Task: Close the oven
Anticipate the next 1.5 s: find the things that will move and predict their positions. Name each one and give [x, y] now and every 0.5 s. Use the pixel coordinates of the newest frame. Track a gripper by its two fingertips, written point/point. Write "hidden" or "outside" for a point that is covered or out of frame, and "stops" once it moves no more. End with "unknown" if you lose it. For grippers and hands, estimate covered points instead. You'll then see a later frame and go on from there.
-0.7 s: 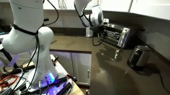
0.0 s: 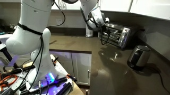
gripper: [109, 36]/[104, 35] [107, 33]/[102, 33] [107, 29]/[102, 30] [104, 30]/[99, 31]

